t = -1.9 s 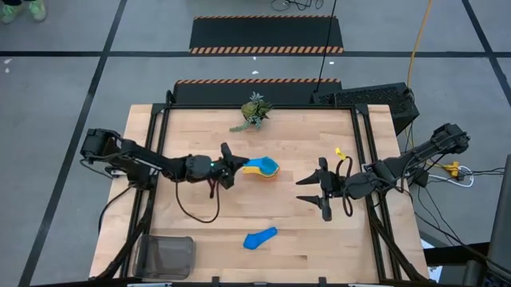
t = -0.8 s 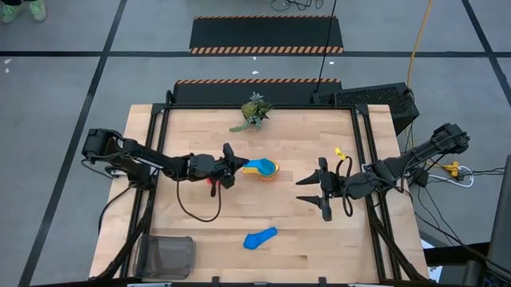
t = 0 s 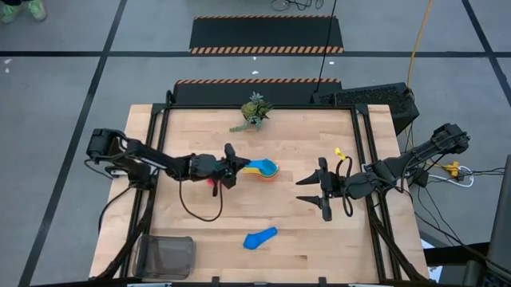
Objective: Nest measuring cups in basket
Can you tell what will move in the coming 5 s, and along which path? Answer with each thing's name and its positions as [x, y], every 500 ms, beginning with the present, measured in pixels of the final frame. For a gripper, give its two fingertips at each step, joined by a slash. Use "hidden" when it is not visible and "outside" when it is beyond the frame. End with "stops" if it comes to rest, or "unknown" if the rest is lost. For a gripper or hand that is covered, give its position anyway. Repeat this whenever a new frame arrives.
robot's left gripper: [250, 162]/[250, 162] [253, 161]/[253, 162] [253, 159]/[251, 167] [247, 160]/[246, 171] [240, 155]/[243, 167] [242, 159]/[245, 171] [250, 163]/[253, 177] [250, 163]/[253, 177] [251, 169]/[252, 176] [251, 168]/[252, 176] [244, 167]/[245, 176]

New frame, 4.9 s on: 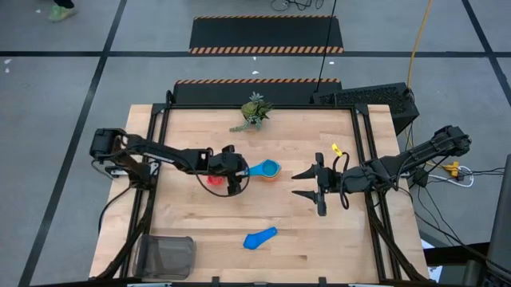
red measuring cup: [220, 175] [220, 175] [220, 175] [220, 176] [217, 178] [217, 181] [220, 185] [224, 190] stops
robot's left gripper: [246, 167]/[247, 176] [232, 166]/[234, 175] [228, 161]/[233, 173] [224, 159]/[232, 173] [227, 167]/[230, 175] [227, 167]/[227, 168] [218, 168]/[219, 169] [210, 175]/[210, 177] [215, 182]/[216, 188] [216, 179]/[217, 189] [219, 176]/[220, 184]

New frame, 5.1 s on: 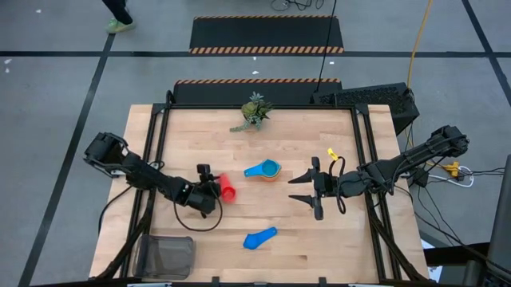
robot's left gripper: [219, 177]/[220, 183] [220, 181]/[220, 182] [223, 199]/[222, 201] [223, 192]/[223, 196] [222, 185]/[222, 195] [224, 184]/[224, 193] [224, 184]/[224, 188] [224, 186]/[224, 186] [220, 182]/[220, 182] [222, 187]/[222, 187] [223, 189]/[223, 189]
robot's right gripper: [288, 195]/[288, 182] [288, 195]/[288, 182] [288, 194]/[288, 182] [287, 194]/[287, 182] [287, 194]/[287, 182] [287, 194]/[287, 181] [287, 194]/[287, 181] [286, 193]/[286, 181] [268, 200]/[267, 188] [247, 194]/[249, 183] [238, 194]/[239, 186]

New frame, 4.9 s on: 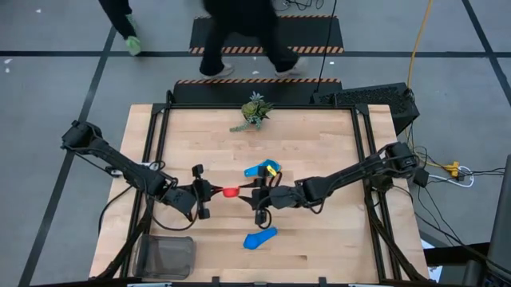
red measuring cup: [227, 191] [226, 193] [227, 193] [231, 190] [240, 186] [253, 181] [263, 178] [271, 176] [274, 175] [274, 177] [275, 180]
robot's left gripper: [223, 189]/[223, 189] [223, 189]/[223, 189] [223, 189]/[223, 190] [223, 186]/[224, 195] [222, 182]/[224, 193] [223, 176]/[227, 188] [227, 167]/[231, 179] [225, 162]/[230, 175] [235, 165]/[239, 179] [244, 165]/[249, 178] [253, 168]/[257, 180]
robot's right gripper: [239, 195]/[239, 187] [237, 193]/[237, 189] [237, 189]/[237, 189] [240, 186]/[240, 186] [251, 183]/[251, 183] [271, 173]/[271, 173] [280, 176]/[280, 176] [292, 178]/[292, 178] [296, 177]/[296, 177] [297, 180]/[297, 180] [296, 181]/[296, 181]

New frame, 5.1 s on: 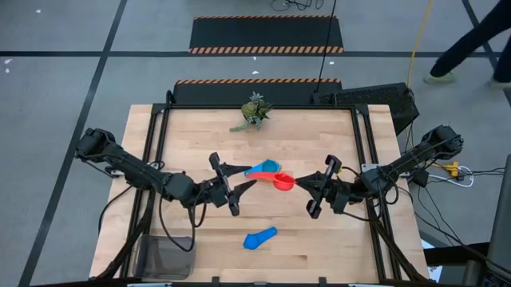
red measuring cup: [275, 180] [274, 181] [273, 183] [273, 185] [273, 185] [270, 181] [259, 170] [260, 168] [261, 166] [263, 168] [264, 169]
robot's left gripper: [252, 167]/[257, 179] [250, 170]/[255, 183] [251, 173]/[254, 182] [252, 179]/[253, 181] [252, 182]/[252, 183] [251, 178]/[251, 178] [243, 170]/[243, 170] [241, 172]/[241, 172] [248, 170]/[248, 170] [250, 170]/[250, 170] [253, 172]/[253, 172]
robot's right gripper: [296, 181]/[296, 181] [295, 182]/[295, 182] [294, 186]/[294, 186] [294, 186]/[294, 186] [293, 185]/[294, 182] [297, 164]/[303, 156] [300, 161]/[306, 153] [298, 165]/[303, 156] [298, 167]/[303, 158] [296, 172]/[299, 163] [296, 172]/[299, 163]

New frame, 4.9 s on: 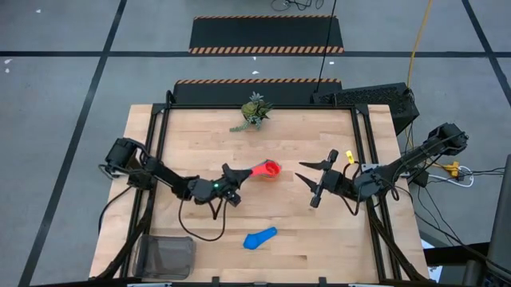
robot's left gripper: [252, 171]/[252, 172] [253, 166]/[253, 166] [251, 167]/[251, 168] [250, 165]/[249, 170] [248, 168]/[247, 175] [237, 171]/[236, 180] [236, 170]/[237, 180] [240, 164]/[244, 179] [246, 166]/[249, 183] [249, 166]/[252, 180] [250, 172]/[251, 178]

